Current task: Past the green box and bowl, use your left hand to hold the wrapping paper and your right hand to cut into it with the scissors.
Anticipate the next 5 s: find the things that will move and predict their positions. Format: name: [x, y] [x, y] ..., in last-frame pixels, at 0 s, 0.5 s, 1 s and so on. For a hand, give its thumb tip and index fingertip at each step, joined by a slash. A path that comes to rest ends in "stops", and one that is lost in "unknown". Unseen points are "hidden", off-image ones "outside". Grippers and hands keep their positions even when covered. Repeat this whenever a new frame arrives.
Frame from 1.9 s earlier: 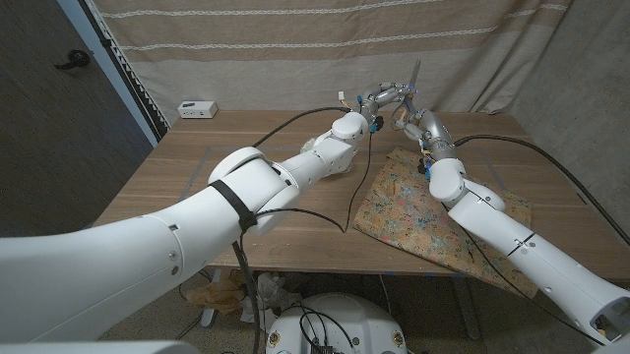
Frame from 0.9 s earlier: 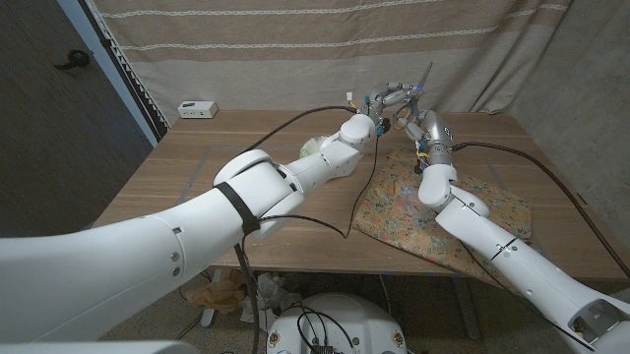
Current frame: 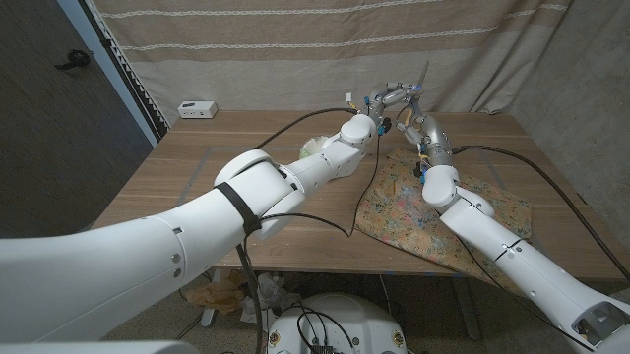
left robot hand: [420, 91]/[420, 88] [422, 92]/[421, 88] [420, 91]/[420, 88] [418, 90]/[418, 87] [416, 89]/[416, 86] [415, 88]/[414, 84] [414, 84]/[411, 81] [418, 76]/[408, 72] [416, 75]/[396, 66] [404, 73]/[382, 59] [387, 69]/[365, 55]

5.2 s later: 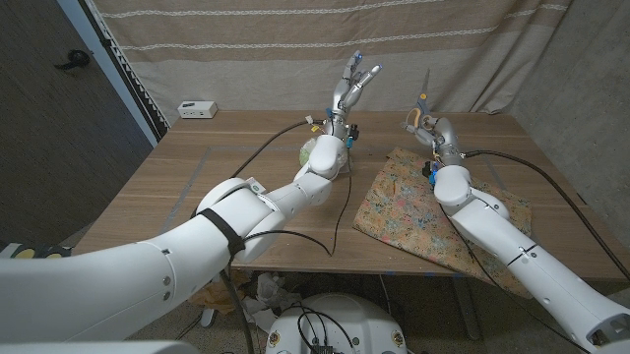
scissors with grey and orange handles: [421, 107] [423, 108] [419, 112] [414, 115] [411, 117] [408, 117] [407, 116] [407, 116] [407, 119] [404, 121] [396, 120]
left robot hand: [380, 67]/[358, 53] [365, 65]/[344, 54] [355, 67]/[336, 56] [351, 68]/[333, 57] [349, 66]/[331, 56] [348, 66]/[331, 56] [349, 67]/[333, 57] [351, 67]/[337, 58] [350, 70]/[341, 63] [344, 73]/[341, 69] [336, 76]/[334, 71]
right robot hand: [407, 126]/[423, 118] [408, 124]/[425, 119] [407, 122]/[421, 119] [408, 121]/[415, 118] [406, 118]/[412, 121] [404, 118]/[411, 123] [402, 117]/[408, 125] [402, 117]/[407, 126] [403, 118]/[407, 129] [402, 118]/[404, 130] [397, 116]/[395, 127]

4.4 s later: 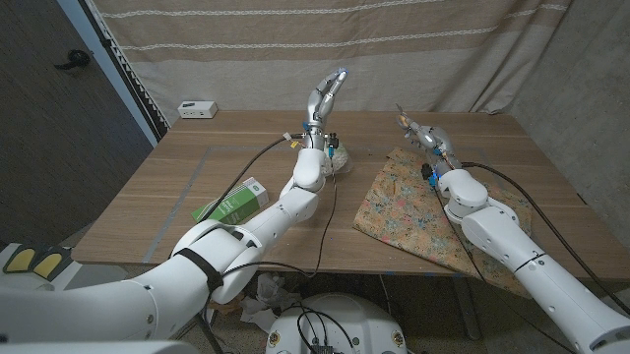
scissors with grey and orange handles: [406, 121] [398, 120] [390, 119] [382, 116] [374, 112] [365, 108] [360, 105] [361, 102] [361, 96] [358, 92] [354, 87]
left robot hand: [345, 73]/[343, 69] [338, 75]/[335, 71] [330, 78]/[328, 73] [326, 81]/[323, 75] [325, 85]/[323, 77] [325, 88]/[322, 79] [325, 91]/[320, 81] [324, 94]/[319, 82] [326, 94]/[322, 80] [326, 91]/[322, 78] [327, 88]/[322, 76]
right robot hand: [403, 118]/[406, 131] [398, 116]/[396, 127] [394, 114]/[387, 124] [389, 112]/[378, 120] [383, 110]/[369, 117] [378, 108]/[360, 113] [376, 105]/[354, 111] [378, 103]/[353, 108] [379, 99]/[351, 102] [377, 95]/[347, 98] [375, 91]/[342, 94]

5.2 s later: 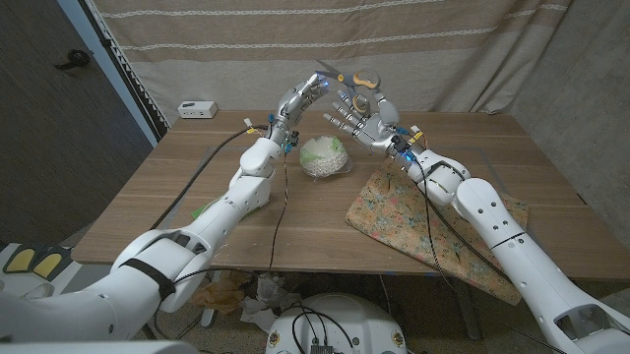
scissors with grey and orange handles: [352, 86] [351, 88] [349, 92] [349, 95] [349, 96] [348, 97] [346, 100] [344, 101] [341, 103] [339, 105] [337, 107]
left robot hand: [327, 87]/[322, 76] [330, 87]/[324, 76] [332, 86]/[327, 76] [330, 90]/[329, 77] [327, 92]/[328, 79] [326, 93]/[327, 79] [325, 95]/[325, 80] [323, 96]/[324, 81] stops
right robot hand: [374, 89]/[340, 92] [372, 91]/[338, 95] [370, 94]/[335, 99] [370, 98]/[334, 102] [370, 99]/[333, 105] [368, 102]/[332, 109] [366, 104]/[330, 112] [363, 106]/[326, 115] [361, 108]/[324, 119] [360, 110]/[323, 121] [358, 112]/[321, 124]

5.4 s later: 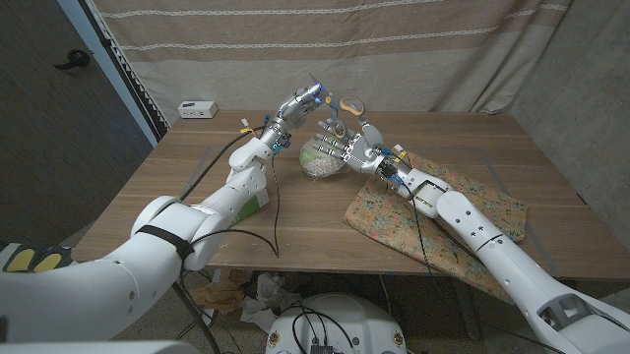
left robot hand: [319, 100]/[319, 86] [318, 101]/[318, 86] [318, 101]/[319, 86] [318, 101]/[319, 86] [319, 101]/[319, 87] [319, 101]/[320, 87] [325, 99]/[321, 88] [332, 96]/[322, 88] stops
right robot hand: [356, 111]/[320, 123] [357, 111]/[319, 123] [358, 111]/[319, 123] [356, 110]/[320, 124] [350, 111]/[320, 126] [347, 113]/[319, 127] [345, 116]/[317, 129] [342, 118]/[313, 130] [339, 121]/[312, 130] stops

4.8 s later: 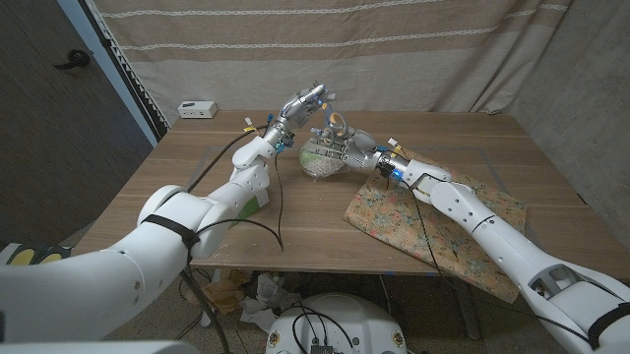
scissors with grey and orange handles: [329, 115] [330, 114] [331, 113] [332, 113] [333, 112] [333, 111] [334, 110] [335, 109] [339, 108] [347, 106] [357, 107]
left robot hand: [335, 95]/[324, 87] [334, 95]/[323, 87] [334, 96]/[324, 87] [335, 96]/[325, 85] [333, 94]/[324, 79] [331, 91]/[320, 71] [328, 89]/[316, 69] [323, 89]/[311, 68] [319, 89]/[307, 68] stops
right robot hand: [337, 124]/[312, 130] [337, 124]/[314, 129] [338, 123]/[315, 128] [338, 123]/[317, 128] [340, 123]/[320, 129] [340, 124]/[323, 129] [340, 122]/[326, 128] [341, 121]/[327, 127] [345, 119]/[330, 126] [352, 118]/[338, 125] [362, 119]/[348, 127]

